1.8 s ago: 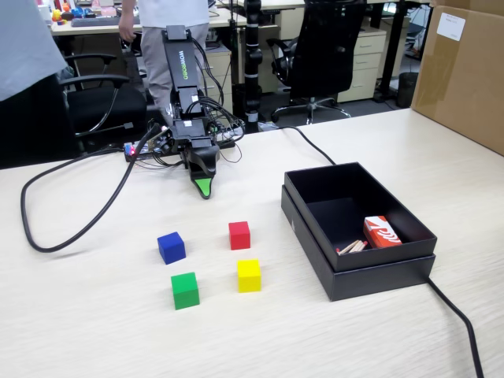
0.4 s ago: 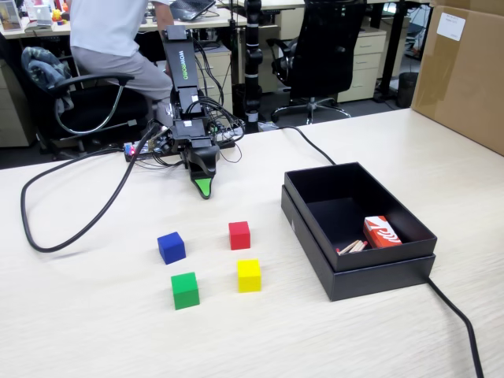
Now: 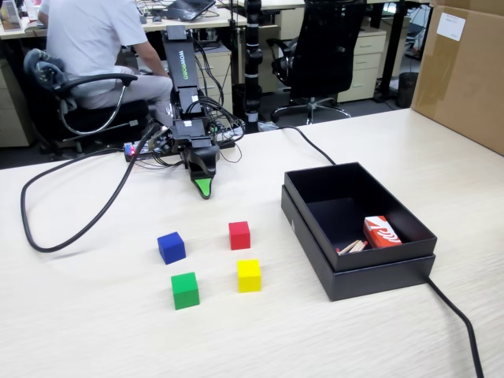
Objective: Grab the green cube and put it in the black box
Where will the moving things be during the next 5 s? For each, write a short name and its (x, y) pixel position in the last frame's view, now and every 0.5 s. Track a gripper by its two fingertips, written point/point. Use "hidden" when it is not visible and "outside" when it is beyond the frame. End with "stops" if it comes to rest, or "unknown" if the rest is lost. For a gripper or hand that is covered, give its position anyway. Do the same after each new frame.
green cube: (185, 291) (185, 291) (185, 291) (185, 291) (185, 291) (185, 291) (185, 291) (185, 291) (185, 291) (189, 273) (200, 229)
black robot gripper: (206, 198)/(212, 176) (206, 198)/(212, 176) (204, 169)/(209, 160) (186, 157)/(187, 141) (169, 189)/(171, 192) (173, 222)/(176, 230) (179, 254)/(182, 267) (184, 276)/(187, 293) (184, 284)/(186, 302) (188, 268)/(191, 285) (199, 228)/(202, 241)

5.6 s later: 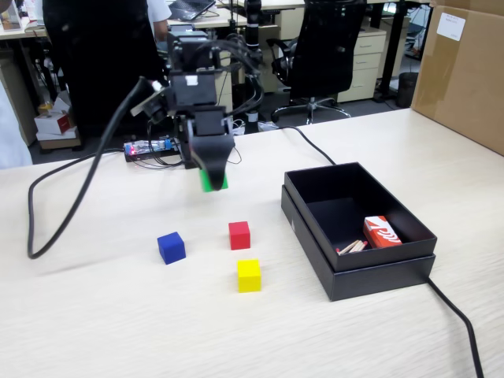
green cube: (213, 176) (272, 180) (331, 183) (332, 201) (333, 219) stops
black robot gripper: (213, 180)/(217, 189) (267, 184)/(280, 189) (322, 187)/(344, 189) (319, 197)/(344, 200) (315, 207)/(345, 212) (293, 176)/(320, 166) (231, 171)/(240, 155) (207, 179)/(209, 166) (203, 197)/(205, 181) (203, 198)/(205, 177) (203, 198)/(205, 174)

